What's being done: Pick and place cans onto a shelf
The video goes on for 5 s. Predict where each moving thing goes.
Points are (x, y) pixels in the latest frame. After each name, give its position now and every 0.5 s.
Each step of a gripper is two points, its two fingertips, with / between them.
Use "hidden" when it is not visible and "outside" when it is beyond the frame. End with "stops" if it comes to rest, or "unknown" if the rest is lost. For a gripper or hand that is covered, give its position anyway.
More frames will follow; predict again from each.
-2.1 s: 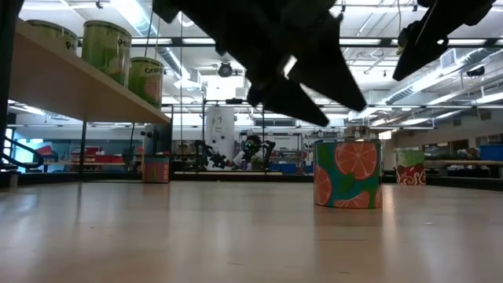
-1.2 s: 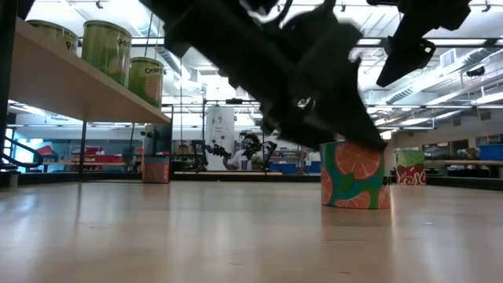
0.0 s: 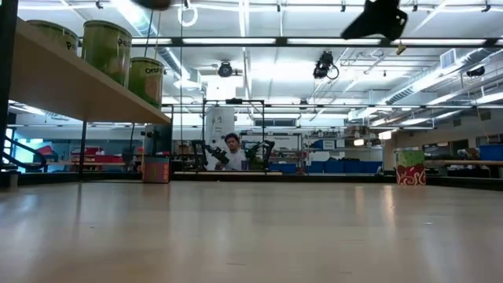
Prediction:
grapefruit-patterned can: (151, 0) (43, 6) (17, 11) hidden hidden hidden hidden hidden hidden hidden hidden
robot's left gripper: outside (39, 14)/outside (18, 32)/outside (14, 52)/outside outside outside outside (2, 39)/outside (24, 42)/outside outside outside
robot's right gripper: outside/(343, 38) outside/(327, 30) outside/(328, 30) outside/(327, 30) outside/(323, 35) outside/(320, 36) outside/(321, 34) outside/(321, 34) outside/(321, 34) outside/(319, 37) (341, 53)/(357, 72)

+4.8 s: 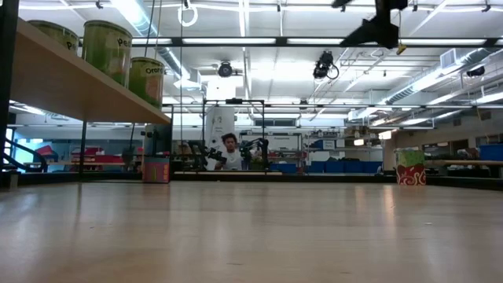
teal and pink can: (156, 170) (156, 170) (156, 170) (156, 170) (156, 170) (156, 170) (156, 170) (155, 169) (150, 168) (145, 166) (142, 167)
robot's left gripper: outside outside (187, 43)/(207, 29) (169, 96)/(192, 91) (162, 129)/(187, 127) (155, 134)/(182, 133) (152, 139)/(180, 139) (151, 142)/(178, 142) (144, 152)/(170, 153) (145, 157)/(171, 159) (142, 163)/(168, 164)
robot's right gripper: (333, 10)/(341, 46) (333, 77)/(352, 89) (321, 87)/(342, 99) (316, 108)/(338, 119) (309, 98)/(330, 115) (302, 91)/(320, 110) (297, 87)/(315, 106) stops

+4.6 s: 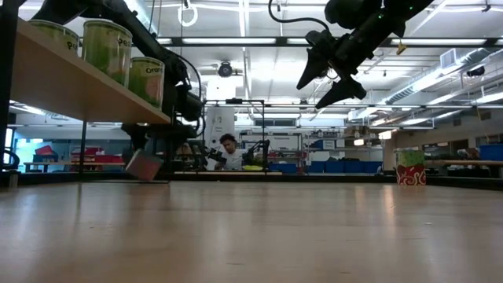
robot's left gripper: (140, 161)/(167, 163) (145, 160)/(171, 161) (192, 131)/(211, 126) (231, 91)/(242, 82) (238, 34)/(248, 16) (191, 45)/(205, 36) (175, 100)/(193, 95) (145, 135)/(165, 134) (127, 149)/(148, 148) (119, 155)/(141, 153) (126, 157)/(148, 154)
robot's right gripper: (297, 87)/(316, 106) (298, 88)/(316, 107) (298, 89)/(316, 106) (300, 82)/(314, 98) (304, 56)/(312, 73) (278, 36)/(288, 61) (274, 57)/(287, 81) (279, 70)/(292, 91) (280, 73)/(293, 94) stops

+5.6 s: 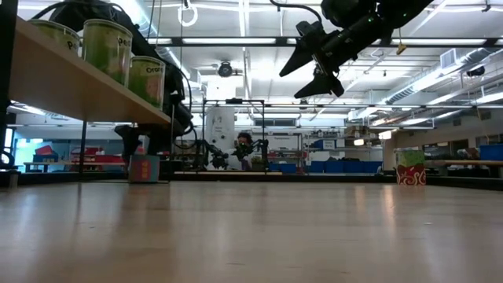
teal and pink can: (144, 169) (152, 169) (152, 170) (162, 170) (165, 170) (165, 170) (165, 170) (162, 170) (158, 170) (159, 170) (162, 170)
robot's left gripper: (128, 159)/(149, 158) (135, 154)/(155, 153) (134, 160)/(155, 161) (147, 151)/(168, 153) (157, 151)/(178, 153) (165, 152)/(178, 152) (156, 152)/(182, 152) (153, 159)/(179, 160) (150, 160)/(176, 162) (150, 161)/(176, 163) (147, 167)/(171, 169)

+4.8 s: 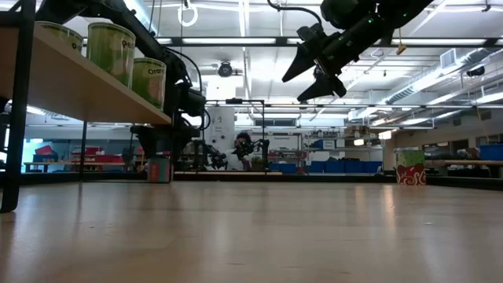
teal and pink can: (160, 170) (172, 158) (207, 90) (217, 16) hidden (28, 0) (40, 10) (55, 25) (65, 37) (72, 42) (77, 45)
robot's left gripper: (150, 162)/(173, 164) (156, 162)/(174, 163) (205, 97)/(220, 87) (200, 16)/outside outside outside outside (20, 27)/(72, 26) (39, 35)/(93, 31) (70, 12)/outside (132, 13)/outside
robot's right gripper: (283, 79)/(297, 98) (282, 78)/(297, 97) (287, 72)/(299, 88) (273, 29)/(288, 56) outside/(285, 34) outside/(284, 32) (283, 7)/(292, 44) (284, 3)/(292, 42) outside/(293, 38) outside/(293, 37) outside/(295, 36)

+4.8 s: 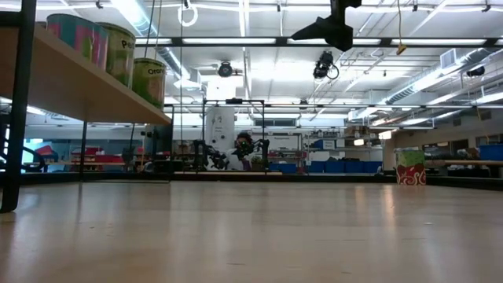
robot's left gripper: outside (141, 31)/(169, 22) (118, 37)/(148, 26) (120, 45)/(150, 37) (138, 42)/(166, 32) (152, 61)/(180, 56) (144, 68)/(171, 67) (149, 68)/(176, 66) (149, 51)/(175, 46) (97, 5)/outside (57, 23)/outside

